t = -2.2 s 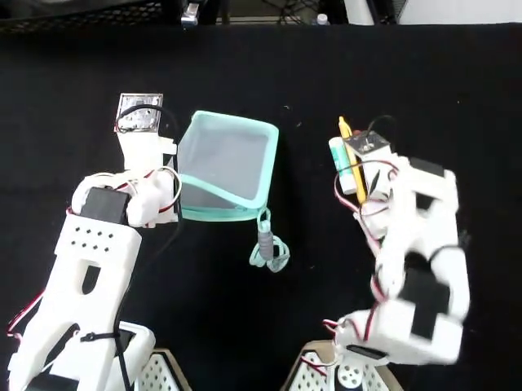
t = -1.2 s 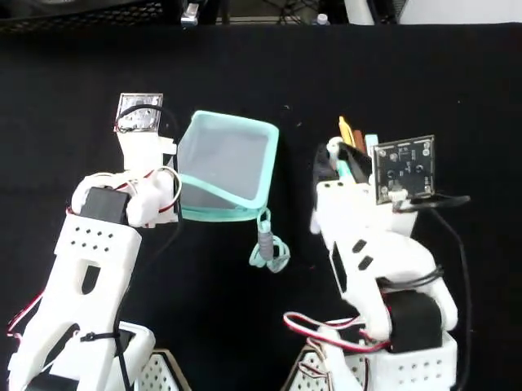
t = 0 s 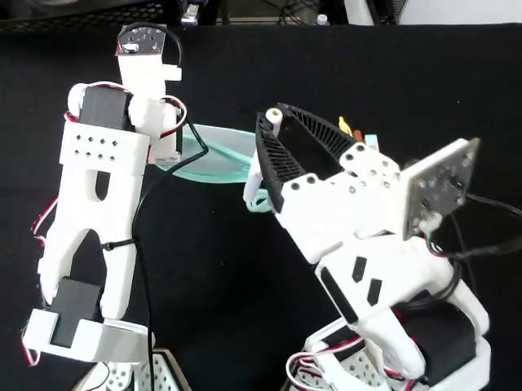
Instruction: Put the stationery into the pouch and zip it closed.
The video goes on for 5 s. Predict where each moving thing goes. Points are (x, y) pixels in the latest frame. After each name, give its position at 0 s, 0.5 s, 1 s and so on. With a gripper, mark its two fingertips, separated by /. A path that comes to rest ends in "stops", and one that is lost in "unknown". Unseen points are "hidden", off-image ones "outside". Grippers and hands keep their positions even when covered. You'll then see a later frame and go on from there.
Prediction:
teal mesh zipper pouch: (214, 154) (214, 154) (198, 173) (197, 180) (199, 178) (194, 176) (181, 172) (166, 167) stops
white pen: (261, 156) (240, 158) (219, 181) (202, 161) (200, 169) hidden hidden hidden hidden hidden hidden
left gripper: (161, 147)/(166, 147) (161, 147)/(166, 147) (138, 172)/(144, 171) (136, 176)/(142, 175) (140, 172)/(146, 171) (135, 170)/(141, 169) (123, 169)/(128, 167) (112, 166)/(117, 165) stops
right gripper: (261, 113)/(279, 104) (238, 118)/(256, 106) (212, 147)/(228, 130) (185, 139)/(201, 122) (187, 165)/(203, 145) (232, 162)/(261, 134) (293, 144)/(329, 115) (340, 147)/(369, 129) (330, 155)/(356, 147) (327, 159)/(349, 152) (328, 157)/(348, 151)

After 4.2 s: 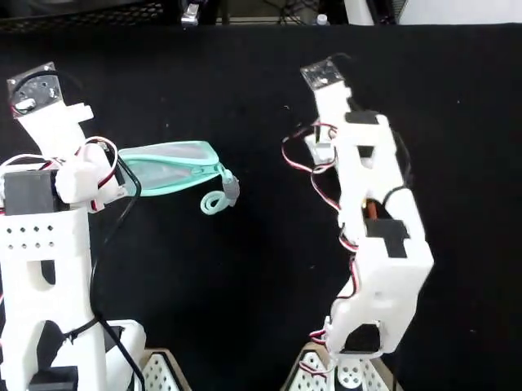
green and white glue stick: hidden hidden hidden hidden hidden (326, 211) (323, 238) (320, 236) (316, 238) (316, 237) (318, 226)
right gripper: (326, 160)/(349, 152) (327, 158)/(348, 151) (329, 157)/(347, 150) (326, 162)/(344, 157) (319, 179)/(336, 173) (311, 195)/(328, 190) (310, 224)/(326, 218) (305, 224)/(321, 217) (300, 226)/(316, 218) (300, 225)/(315, 217) (302, 214)/(318, 206)

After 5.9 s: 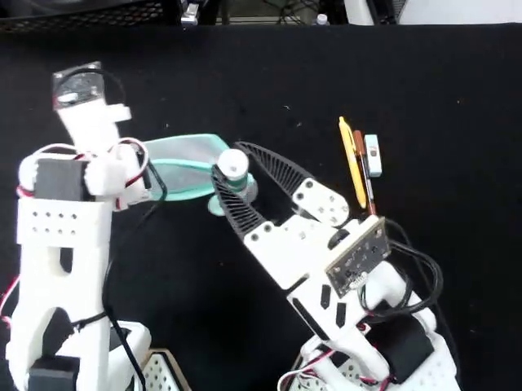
green and white glue stick: (235, 172) (203, 169) (192, 168) (182, 167) (189, 170) (195, 171) (198, 165) stops
right gripper: (214, 166)/(237, 143) (180, 163)/(201, 140) (171, 164)/(190, 142) (162, 165)/(179, 144) (260, 133)/(278, 121) (338, 113)/(356, 108) (335, 137)/(353, 131) (338, 138)/(355, 132) (341, 136)/(356, 130) (344, 133)/(357, 128) (352, 118)/(362, 114)

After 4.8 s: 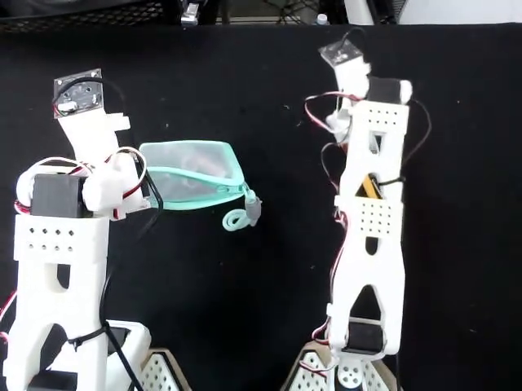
yellow pen: (357, 163) (347, 165) (339, 173) (332, 182) (325, 190) (327, 187) (325, 181) (336, 160) (340, 191) (345, 223) (349, 248)
right gripper: (345, 130)/(356, 126) (361, 99)/(372, 96) (343, 121)/(356, 116) (325, 143)/(341, 137) (307, 165)/(325, 157) (302, 164)/(320, 155) (306, 158)/(316, 152) (317, 135)/(328, 130) (322, 167)/(333, 162) (327, 198)/(337, 193) (330, 223)/(342, 218)

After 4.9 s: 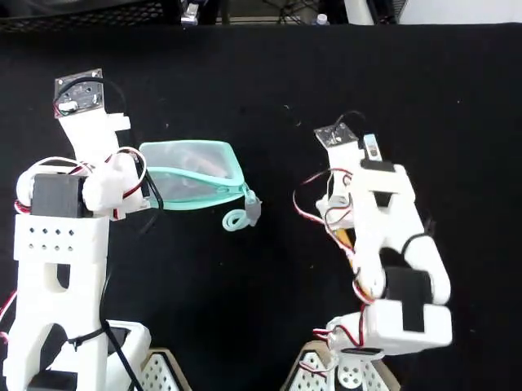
yellow pen: (348, 248) (350, 248) (350, 248) (347, 245) (353, 204) (304, 155) (223, 163) (204, 166) (194, 175) (186, 180) (188, 182)
right gripper: (330, 223)/(341, 218) (328, 222)/(344, 216) (328, 225)/(345, 218) (331, 222)/(341, 217) (339, 181)/(350, 177) (295, 134)/(321, 126) (212, 152)/(239, 135) (194, 164)/(212, 148) (195, 175)/(207, 163) (188, 194)/(204, 169) (200, 195)/(220, 162)

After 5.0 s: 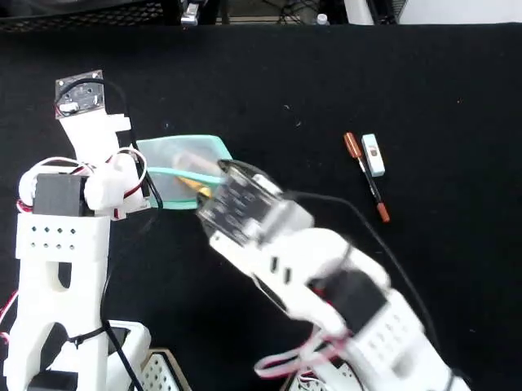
teal mesh zipper pouch: (188, 172) (188, 181) (195, 189) (207, 187) (212, 171) (214, 180) (215, 165) (215, 167) (212, 177) stops
green and white glue stick: (197, 163) (200, 175) (208, 185) (221, 185) (234, 171) (219, 184) (214, 163) (214, 163) hidden hidden hidden
yellow pen: (188, 182) (185, 190) (192, 199) (206, 201) (216, 182) (214, 192) hidden hidden (204, 187) stops
left gripper: (135, 174)/(140, 173) (129, 174)/(134, 173) (136, 177)/(142, 175) (147, 172)/(153, 171) (141, 155)/(147, 154) (159, 154)/(165, 153) (161, 139)/(167, 138) (161, 140)/(167, 140) (159, 150)/(165, 149) stops
right gripper: (200, 195)/(220, 162) (253, 187)/(264, 174) (248, 193)/(256, 187) (244, 183)/(251, 178) (301, 187)/(308, 183) (307, 189)/(314, 185) (320, 182)/(328, 178) (364, 157)/(374, 152) (346, 150)/(362, 144) (341, 148)/(359, 142) (346, 150)/(361, 145)

